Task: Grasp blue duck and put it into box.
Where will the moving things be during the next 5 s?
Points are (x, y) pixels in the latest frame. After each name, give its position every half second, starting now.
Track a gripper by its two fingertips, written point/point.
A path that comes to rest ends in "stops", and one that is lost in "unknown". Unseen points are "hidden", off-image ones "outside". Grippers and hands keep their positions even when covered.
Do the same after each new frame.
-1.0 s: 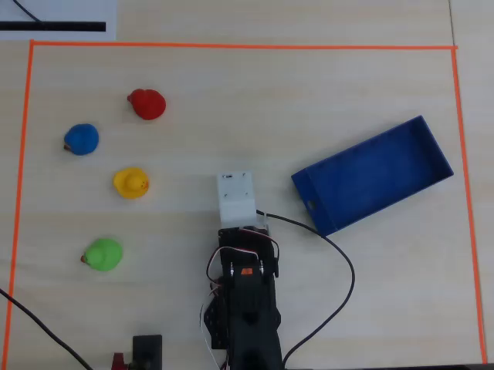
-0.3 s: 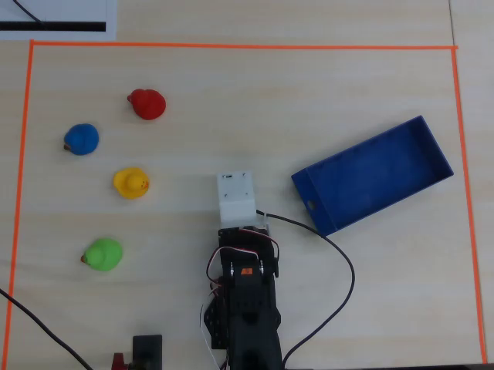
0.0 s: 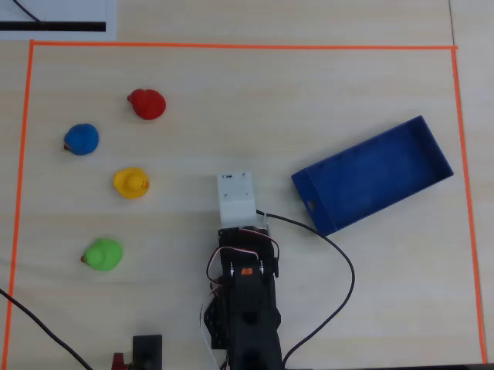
black robot gripper: (238, 217)/(245, 217) (238, 217)/(245, 217) (238, 217)/(245, 217) (238, 217)/(245, 217) (184, 173)/(195, 168) (96, 159)/(125, 140) (48, 155)/(92, 133) (54, 146)/(95, 129) (73, 141)/(99, 128) (163, 143)/(181, 139) (301, 150)/(316, 158)

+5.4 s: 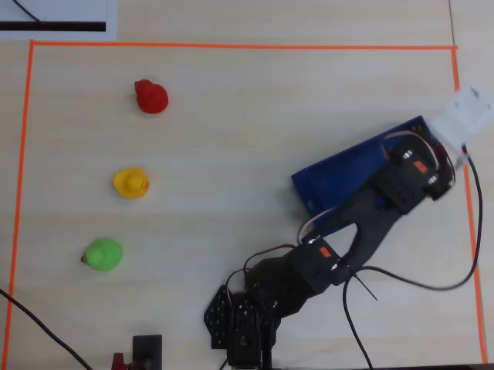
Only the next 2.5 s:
black robot gripper: (411, 156)/(424, 173) (379, 141)/(396, 155) (348, 126)/(368, 137) (292, 155)/(308, 160) (236, 215)/(243, 214) (236, 218)/(244, 217)

